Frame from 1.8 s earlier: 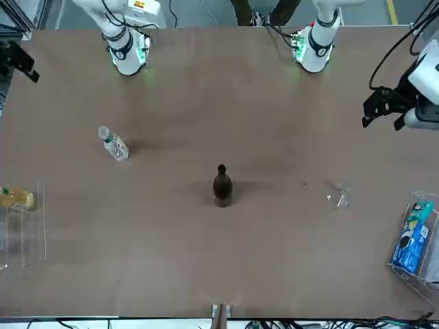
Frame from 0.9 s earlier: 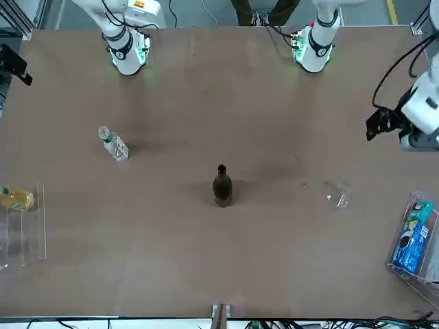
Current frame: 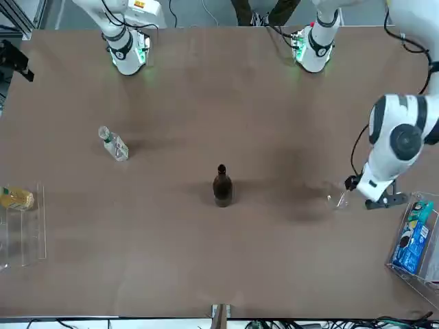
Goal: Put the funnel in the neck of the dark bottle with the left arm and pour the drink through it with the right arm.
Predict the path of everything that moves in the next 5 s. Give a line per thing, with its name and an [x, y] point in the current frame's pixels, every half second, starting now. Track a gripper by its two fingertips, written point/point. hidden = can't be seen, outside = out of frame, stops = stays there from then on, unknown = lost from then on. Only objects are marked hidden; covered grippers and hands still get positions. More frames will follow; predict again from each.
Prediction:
clear plastic funnel: [338, 193] [338, 193] [338, 193] [338, 195] [339, 198] [312, 184] [279, 167] [246, 150] [236, 149] [231, 151] [226, 153]
left gripper: [31, 80]/[4, 80] [29, 78]/[2, 78] [25, 76]/[1, 79] [25, 77]/[3, 92] [25, 79]/[6, 104] [42, 93]/[28, 120] [64, 111]/[55, 137] [86, 129]/[82, 154] [97, 134]/[94, 158] [105, 136]/[102, 159] [112, 137]/[109, 160]
right gripper: [348, 190]/[367, 195] [342, 198]/[354, 203] [339, 198]/[345, 201] [340, 198]/[346, 201] [341, 198]/[348, 201] [318, 184]/[323, 186] [288, 166]/[293, 168] [258, 148]/[262, 150] [249, 147]/[252, 149] [244, 150]/[248, 152] [241, 154]/[244, 154]

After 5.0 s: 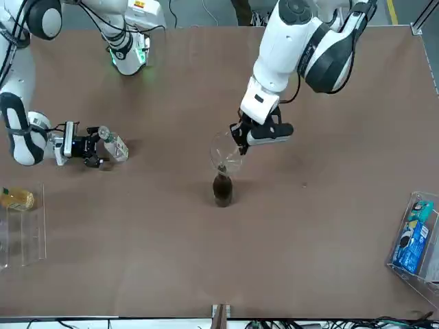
clear plastic drink bottle: [115, 145] [115, 145] [115, 145] [115, 145] [115, 145] [115, 146] [114, 146] [107, 146] [95, 145] [85, 145] [83, 145]
left gripper: [112, 137]/[109, 160] [116, 139]/[114, 160] [118, 140]/[116, 161] [120, 141]/[118, 160] [121, 143]/[119, 158] [121, 145]/[120, 156] [121, 145]/[120, 155] [114, 144]/[112, 156] [103, 142]/[101, 156] [93, 139]/[91, 157] [90, 136]/[85, 158]
right gripper: [241, 154]/[244, 154] [242, 156]/[245, 157] [237, 158]/[250, 156] [235, 158]/[260, 156] [257, 154]/[279, 163] [275, 152]/[291, 171] [273, 148]/[283, 174] [261, 143]/[262, 175] [244, 145]/[240, 180] [230, 149]/[228, 185] [223, 151]/[221, 186]

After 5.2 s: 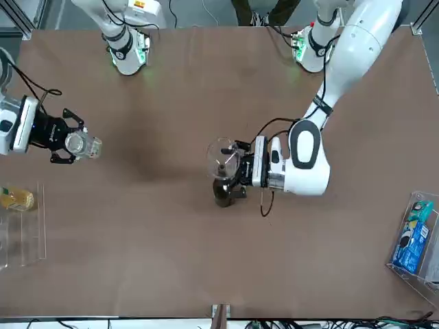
clear plastic drink bottle: [84, 145] [101, 129] [123, 110] [149, 97] [168, 86] [182, 79] [193, 96] [203, 112] [211, 114] [218, 111] [223, 110]
left gripper: [91, 135]/[84, 158] [109, 117]/[99, 140] [132, 100]/[119, 120] [159, 89]/[140, 102] [178, 78]/[157, 88] [193, 71]/[172, 77] [203, 87]/[183, 91] [213, 103]/[194, 104] [221, 104]/[203, 105] [228, 102]/[211, 102] [232, 100]/[216, 100]
right gripper: [221, 151]/[219, 186] [217, 149]/[214, 182] [214, 149]/[211, 179] [214, 155]/[212, 175] [214, 160]/[212, 172] stops

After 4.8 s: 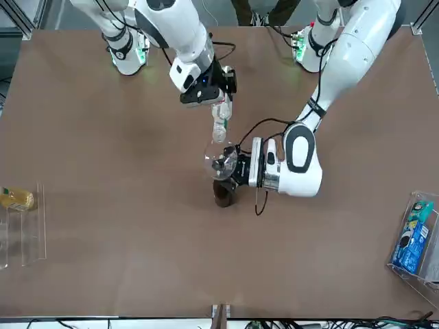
clear plastic drink bottle: [222, 110] [223, 110] [224, 110] [224, 110] [212, 116] [198, 124] [183, 131] [145, 140] [102, 145] [73, 143] [65, 143]
left gripper: [232, 100]/[216, 100] [233, 100]/[217, 100] [233, 99]/[217, 99] [233, 99]/[217, 99] [222, 105]/[205, 106] [207, 113]/[189, 114] [193, 120]/[174, 122] [156, 127]/[134, 133] [114, 131]/[90, 142] [83, 132]/[64, 147] [72, 131]/[61, 151]
right gripper: [213, 161]/[213, 169] [213, 161]/[213, 169] [213, 161]/[213, 169] [213, 161]/[213, 169] [219, 161]/[218, 177] [226, 161]/[224, 186] [233, 162]/[231, 195] [267, 166]/[264, 201] [302, 166]/[303, 202] [324, 149]/[337, 182] [346, 129]/[373, 149]

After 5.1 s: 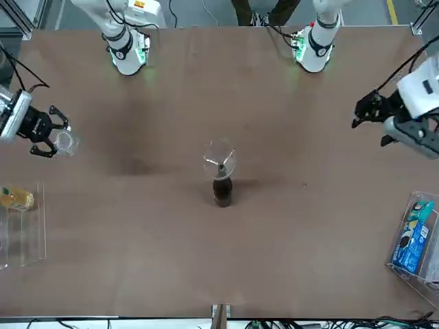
clear plastic drink bottle: [65, 143] [86, 150] [105, 147] [116, 145] stops
left gripper: [71, 130]/[62, 152] [93, 145]/[89, 162] [112, 145]/[109, 158] [123, 143]/[121, 154] [124, 144]/[122, 155] [125, 145]/[122, 156] [126, 146]/[123, 157] [126, 144]/[122, 160] [126, 141]/[120, 164] [125, 138]/[117, 167] [118, 133]/[112, 166]
right gripper: [353, 127]/[382, 145] [375, 119]/[408, 128] [373, 112]/[405, 115] [372, 116]/[404, 120] [372, 116]/[403, 120] [371, 117]/[403, 119] [373, 119]/[405, 120] [376, 123]/[407, 122] stops

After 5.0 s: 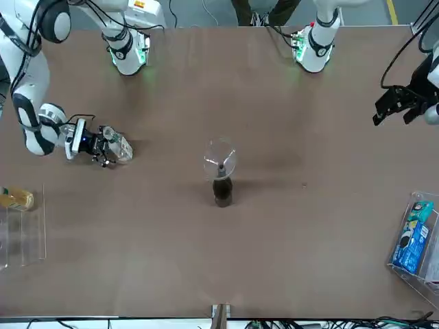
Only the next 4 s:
left gripper: [118, 133]/[112, 166] [112, 128]/[108, 160] [93, 125]/[89, 155] [65, 123]/[59, 151] [34, 121]/[25, 144] [19, 117]/[7, 125] [22, 100]/[1, 103] [33, 88]/[6, 89] [38, 87]/[10, 86]

